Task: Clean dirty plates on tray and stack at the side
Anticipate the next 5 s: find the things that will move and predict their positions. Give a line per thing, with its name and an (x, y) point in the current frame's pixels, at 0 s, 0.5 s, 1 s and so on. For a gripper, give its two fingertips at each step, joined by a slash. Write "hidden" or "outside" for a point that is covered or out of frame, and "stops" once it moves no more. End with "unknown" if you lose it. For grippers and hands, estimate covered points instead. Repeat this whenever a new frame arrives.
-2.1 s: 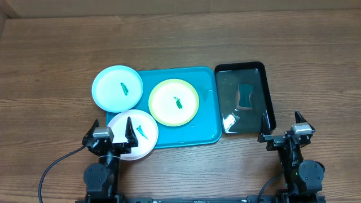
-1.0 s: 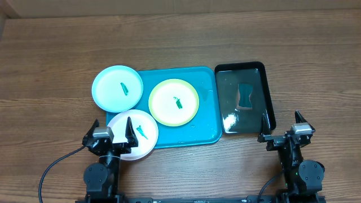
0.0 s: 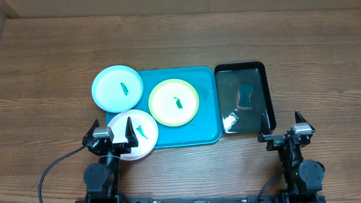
robot's left gripper: (98, 121)/(128, 118) (98, 121)/(128, 118) (113, 120)/(141, 123) (108, 123)/(140, 128) (130, 124)/(156, 119) (127, 123)/(156, 115) (138, 108)/(156, 105) (147, 106)/(159, 104) (142, 107)/(152, 105) (145, 109)/(150, 108) (149, 108)/(149, 108)
robot's right gripper: (264, 115)/(295, 112) (264, 115)/(295, 112) (257, 119)/(284, 114) (261, 105)/(290, 102) (241, 97)/(265, 101) (242, 95)/(259, 98) (243, 88)/(261, 90) (243, 91)/(256, 92) (241, 93)/(255, 95) stops

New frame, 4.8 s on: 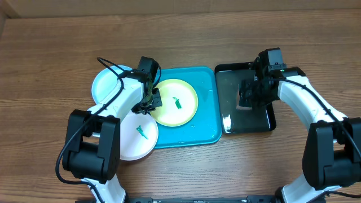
yellow plate: (173, 103) (175, 101) (176, 101) (176, 101) (176, 101) (176, 101) (177, 101) (180, 100) (182, 99) (186, 99) (188, 99)
green sponge: (244, 96) (244, 96) (244, 96) (244, 96) (244, 96) (244, 96) (245, 97) (246, 97) (246, 92) (247, 87) (242, 84)
robot's left gripper: (148, 108)/(148, 108) (150, 107)/(150, 107) (151, 107)/(151, 107) (151, 107)/(151, 107) (151, 107)/(151, 107) (151, 107)/(151, 107) (151, 107)/(151, 107) (155, 106)/(155, 106) (157, 105)/(157, 105) (162, 104)/(162, 104) (162, 104)/(162, 104)
robot's right gripper: (240, 93)/(255, 95) (240, 93)/(255, 94) (240, 95)/(254, 96) (239, 94)/(254, 95) (238, 95)/(251, 96) (239, 98)/(249, 99) (245, 102)/(245, 102) (244, 100)/(244, 100) (245, 93)/(245, 93) (245, 91)/(246, 91) (241, 89)/(241, 89)

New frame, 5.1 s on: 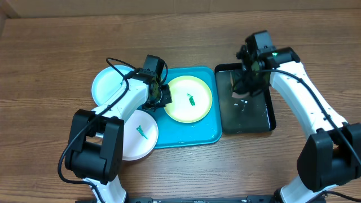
green sponge: (240, 84) (199, 85) (193, 91) (189, 95) (185, 99) (187, 100) (192, 97) (197, 95) (202, 86) (219, 85) (237, 88)
robot's right gripper: (238, 86)/(238, 86) (198, 87)/(198, 87) (193, 92)/(194, 92) (188, 101)/(188, 101) (183, 101)/(183, 101) (187, 104)/(188, 104) (197, 98)/(197, 98) (202, 95)/(203, 95) (204, 83)/(204, 83) (238, 80)/(238, 80) (257, 90)/(257, 90)

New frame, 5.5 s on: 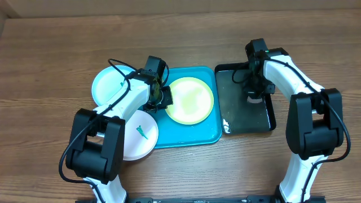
yellow plate: (190, 100) (189, 100) (188, 101) (188, 101) (188, 101) (185, 99) (184, 92) (193, 86) (214, 79) (238, 73) (252, 66)
robot's left gripper: (163, 106)/(163, 106) (163, 106)/(164, 106) (160, 107)/(164, 106) (160, 107)/(164, 106) (159, 108)/(162, 107) (160, 107)/(160, 107) (159, 92)/(159, 92) (159, 83)/(159, 83) (186, 72)/(186, 72) (213, 69)/(213, 69) (235, 59)/(235, 59)
robot's right gripper: (256, 93)/(256, 93) (246, 96)/(258, 97) (240, 79)/(264, 82) (241, 77)/(267, 80) (241, 74)/(267, 77) (241, 74)/(267, 77) (240, 72)/(266, 76) (242, 60)/(265, 68) (293, 52)/(312, 70) (300, 53)/(318, 71) (300, 53)/(318, 71)

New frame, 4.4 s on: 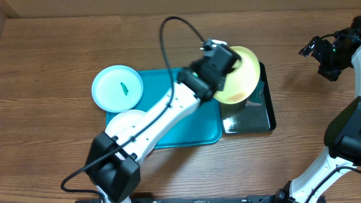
yellow plate: (235, 75) (252, 66) (253, 65) (249, 71) (221, 65) (177, 58) (135, 52) (98, 49) (78, 60) (73, 75) (71, 86)
robot's left gripper: (209, 70)/(209, 70) (233, 60)/(233, 60) (239, 55)/(239, 55) (232, 63)/(232, 63) (199, 68)/(199, 68) (149, 65)/(149, 65) (110, 64)/(110, 63) (72, 60)/(72, 60) (52, 75)/(52, 75) (49, 86)/(49, 86) (51, 100)/(51, 100)

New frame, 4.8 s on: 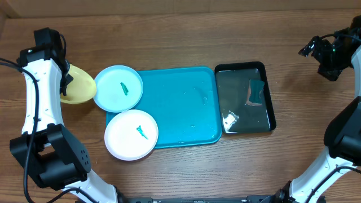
yellow plate: (72, 83) (69, 88) (68, 92) (71, 98) (75, 106) stops
light blue plate: (117, 89) (117, 89) (117, 89) (117, 89) (118, 88) (118, 88) (118, 88) (118, 88) (119, 88) (124, 86) (153, 82)
robot's left gripper: (49, 95)/(49, 95) (51, 103)/(51, 103) (39, 103)/(39, 103) (50, 112)/(50, 112) (50, 120)/(61, 111) (88, 96)/(102, 88) (102, 86)/(118, 81) (94, 82)/(110, 77) (85, 92)/(98, 87) (98, 95)/(99, 94) (130, 86)/(130, 86)

